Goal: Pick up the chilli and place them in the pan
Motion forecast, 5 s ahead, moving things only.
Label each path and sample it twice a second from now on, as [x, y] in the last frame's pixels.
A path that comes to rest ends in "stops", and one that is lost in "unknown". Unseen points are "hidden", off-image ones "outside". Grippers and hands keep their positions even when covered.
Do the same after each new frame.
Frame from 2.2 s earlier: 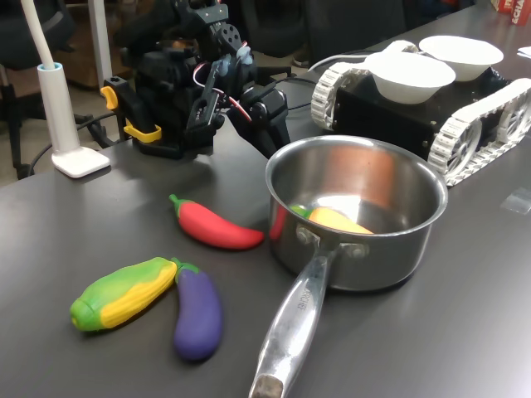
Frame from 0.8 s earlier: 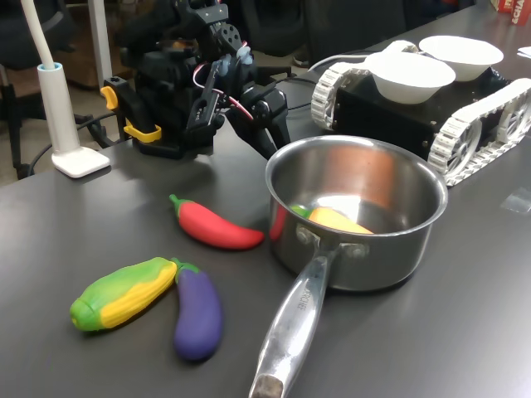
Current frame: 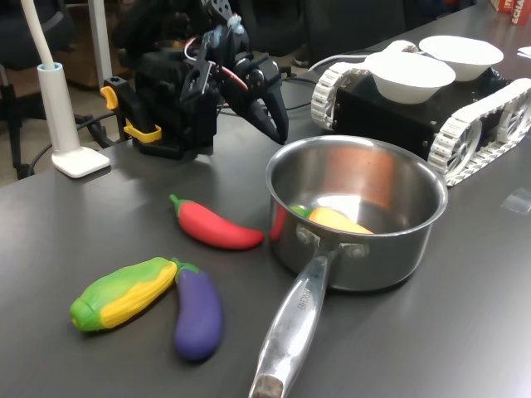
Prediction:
robot's right gripper: [290, 132] [291, 114] [288, 94] [290, 64] [289, 51] [276, 41] [265, 64] [257, 70] [247, 92] [231, 127] [213, 161]

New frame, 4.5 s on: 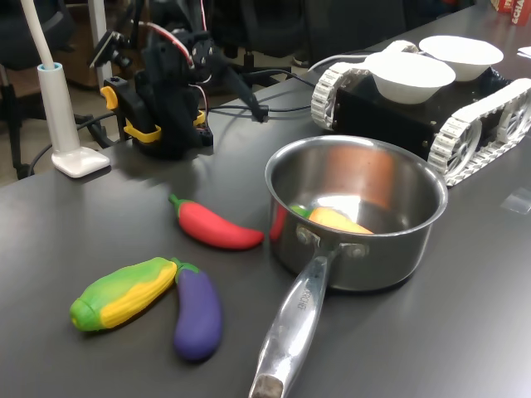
red chilli pepper: [215, 228] [215, 228] [215, 228] [215, 228] [215, 228] [215, 230] [216, 231] [214, 230] [212, 223] [220, 183] [229, 133]
robot's right gripper: [231, 127] [213, 161] [205, 179] [207, 198] [204, 210] [206, 219] [194, 223] [195, 221] [208, 215] [224, 178] [236, 134]

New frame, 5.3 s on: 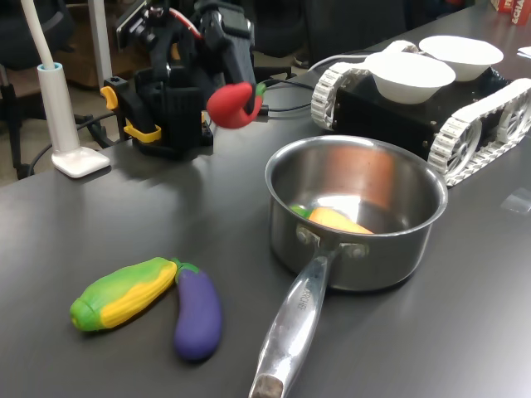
red chilli pepper: [235, 105] [273, 49] [318, 28] [330, 71] [341, 114] [350, 148] [353, 158] [373, 170] [348, 200] [341, 206] [341, 206]
robot's right gripper: [247, 99] [288, 35] [335, 1] [345, 44] [356, 111] [359, 141] [361, 151] [366, 144] [369, 114] [362, 95] [351, 69]

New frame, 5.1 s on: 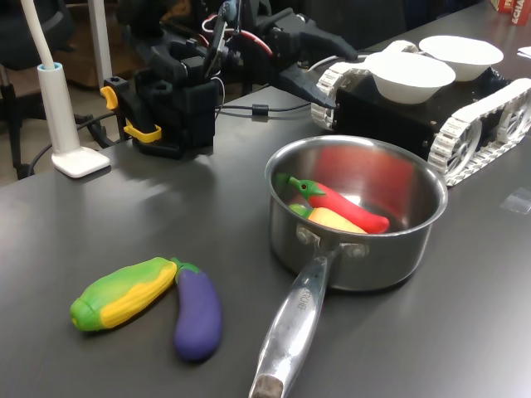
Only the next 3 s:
robot's right gripper: [349, 69] [333, 76] [315, 87] [303, 100] [293, 134] [285, 160] [288, 158]

